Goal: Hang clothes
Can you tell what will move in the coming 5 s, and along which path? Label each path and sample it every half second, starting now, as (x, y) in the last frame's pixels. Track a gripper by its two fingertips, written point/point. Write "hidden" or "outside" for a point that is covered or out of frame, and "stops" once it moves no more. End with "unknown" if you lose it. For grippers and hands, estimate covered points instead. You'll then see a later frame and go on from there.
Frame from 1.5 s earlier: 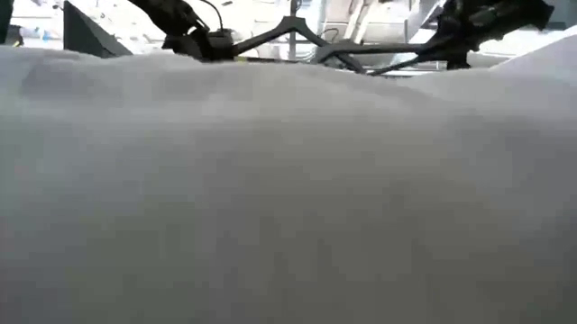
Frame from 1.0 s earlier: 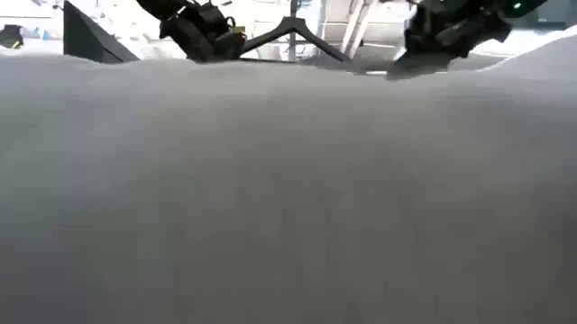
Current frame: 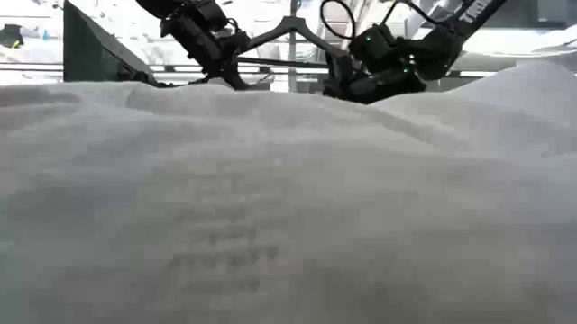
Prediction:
black hanger: (257, 112) (254, 112) (252, 112) (251, 112) (250, 112) (249, 109) (248, 107) (239, 101) (224, 91) (210, 82) (207, 80)
robot's left gripper: (248, 92)/(248, 92) (247, 94)/(247, 94) (250, 92)/(252, 89) (225, 98)/(230, 96) (185, 94)/(190, 89) (182, 136)/(183, 131) (232, 111)/(232, 100) (235, 98)/(234, 96) (206, 87)/(206, 86) (206, 77)/(207, 76) (207, 80)/(208, 79)
robot's right gripper: (300, 120)/(300, 122) (308, 134)/(308, 136) (299, 134)/(300, 136) (300, 140)/(301, 142) (301, 139)/(301, 141) (300, 137)/(301, 139) (299, 133)/(299, 135) (301, 130)/(302, 135) (326, 60)/(326, 80) (324, 127)/(330, 145) (251, 113)/(258, 130)

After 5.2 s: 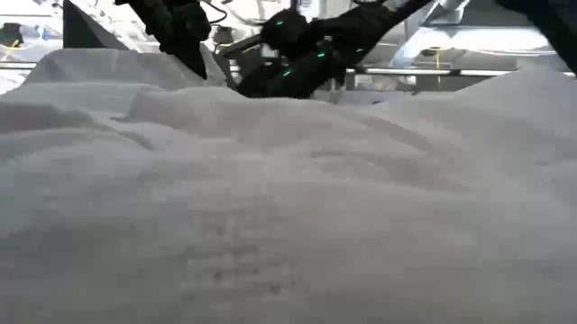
white shirt: (285, 198) (284, 193) (282, 188) (281, 184) (281, 184) (281, 184) (281, 184) (281, 185) (277, 188) (274, 192) (274, 193)
black hanger: (207, 80) (205, 76) (203, 72) (202, 69) (201, 67) (200, 65) (200, 64) (200, 60) (199, 51) (202, 51) (200, 64)
robot's left gripper: (207, 80)/(207, 79) (204, 82)/(204, 81) (199, 84)/(199, 83) (201, 78)/(201, 77) (204, 68)/(204, 67) (204, 67)/(204, 66) (204, 66)/(204, 65) (206, 58)/(206, 57) (204, 46)/(204, 45) (203, 45)/(204, 44) (205, 67)/(205, 67)
robot's right gripper: (217, 126)/(227, 140) (218, 183)/(231, 190) (304, 174)/(310, 179) (314, 78)/(321, 87) (286, 123)/(291, 134) (261, 130)/(267, 141) (262, 154)/(270, 163) (287, 169)/(287, 169) (294, 168)/(294, 168) (297, 143)/(297, 143) (296, 88)/(296, 88)

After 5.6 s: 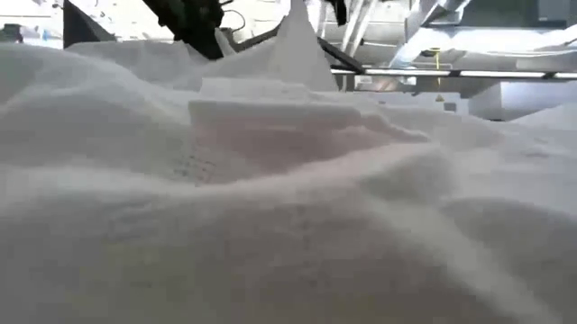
white shirt: (275, 190) (256, 176) (250, 175) stops
black hanger: (212, 60) (220, 41) (219, 33) (227, 18) (232, 17) (236, 18) (239, 21) (240, 24) (239, 27) (234, 28) (230, 30)
robot's left gripper: (226, 70)/(226, 69) (230, 39)/(230, 38) (218, 20)/(218, 19) (218, 5)/(218, 4) outside (232, 3)/(232, 2) (228, 16)/(228, 14) (230, 14)/(230, 13) (236, 16)/(235, 14) (242, 20)/(242, 18) (225, 24)/(223, 18)
robot's right gripper: outside outside outside/(276, 0) (322, 9)/(324, 22) (312, 28)/(311, 39) (296, 10)/(296, 13) (300, 14)/(300, 20) (308, 22)/(307, 39) (283, 28)/(283, 39) (265, 30)/(264, 39) (269, 36)/(269, 38)

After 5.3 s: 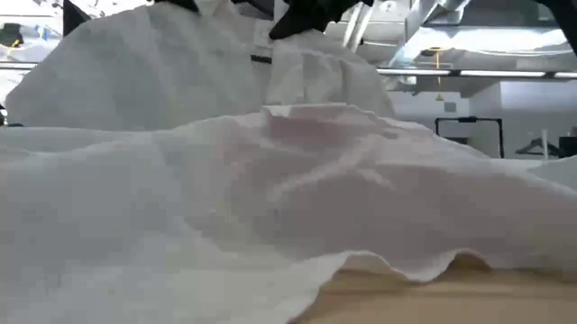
white shirt: (250, 170) (250, 168) (254, 167) (264, 172) (269, 176) (268, 176) (268, 176) (265, 177) (260, 179) (258, 176) (255, 173)
black hanger: (227, 31) (246, 15) (274, 6) (291, 14) (299, 25) (299, 27) (299, 28) (292, 37) (279, 50) (284, 36) (289, 21)
robot's left gripper: (200, 14)/(198, 8) (202, 14)/(202, 8) outside (251, 10)/(252, 5) outside (211, 29)/(212, 22) (220, 49)/(221, 42) (228, 41)/(228, 39) (223, 33)/(223, 32) (226, 29)/(225, 27) outside
robot's right gripper: (273, 38)/(273, 39) (288, 27)/(288, 28) (304, 15)/(304, 16) (313, 19)/(313, 20) (319, 29)/(319, 30) (319, 30)/(319, 31) (319, 30)/(319, 31) (319, 30)/(319, 33) (344, 21)/(345, 32) (363, 51)/(365, 62) (360, 47)/(359, 58)

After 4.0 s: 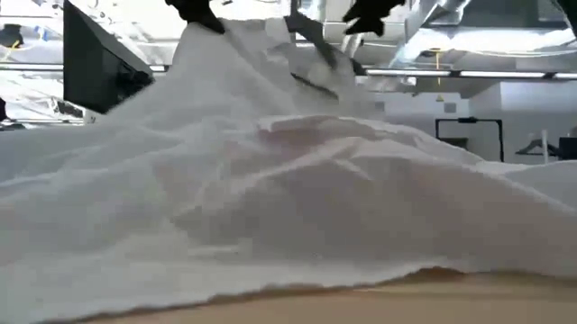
white shirt: (260, 179) (258, 176) (255, 173) (254, 171) (254, 171) (254, 171) (257, 172) (261, 170) (270, 186) (275, 191) (274, 168)
black hanger: (279, 50) (284, 36) (289, 21) (291, 12) (288, 13) (285, 13) (282, 16) (281, 18) (296, 60) (296, 70) (299, 51)
robot's left gripper: (223, 33)/(223, 32) (226, 29)/(225, 27) outside outside outside outside (199, 23)/(204, 18) (203, 16)/(209, 11) (199, 16)/(201, 6) (198, 11)/(200, 2) (199, 5)/outside
robot's right gripper: (344, 21)/(345, 32) (363, 51)/(365, 62) (360, 47)/(359, 58) (360, 69)/(359, 79) (340, 56)/(337, 65) (339, 58)/(338, 60) (342, 46)/(342, 48) (341, 42)/(341, 44) (352, 55)/(352, 57) (348, 53)/(348, 55) (347, 24)/(348, 25)

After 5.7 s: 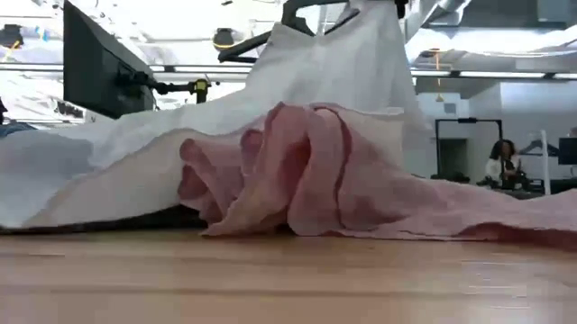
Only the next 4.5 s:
white shirt: (266, 120) (268, 116) (269, 113) (261, 109) (252, 109) (255, 110) (272, 112) (292, 114) (312, 115) (342, 113)
black hanger: (313, 18) (308, 25) (304, 33) (293, 38) (288, 38) (287, 39) (291, 39) (296, 40) (302, 38) (318, 36)
pink shirt: (350, 186) (348, 190) (345, 194) (343, 197) (343, 197) (343, 197) (360, 194) (381, 190) (389, 188) (389, 188)
blue plaid shirt: (95, 178) (95, 178) (95, 178) (95, 178) (95, 178) (95, 178) (110, 177) (129, 176) (136, 175) (136, 175)
robot's left gripper: outside outside outside outside (197, 5)/outside (197, 5)/outside (196, 6)/outside stops
robot's right gripper: outside outside (364, 10)/(365, 11) (379, 34)/(387, 44) (326, 66)/(335, 82) (320, 72)/(329, 88) (274, 115)/(284, 134) (302, 126)/(309, 141) (323, 81)/(328, 94) (348, 67)/(356, 76)

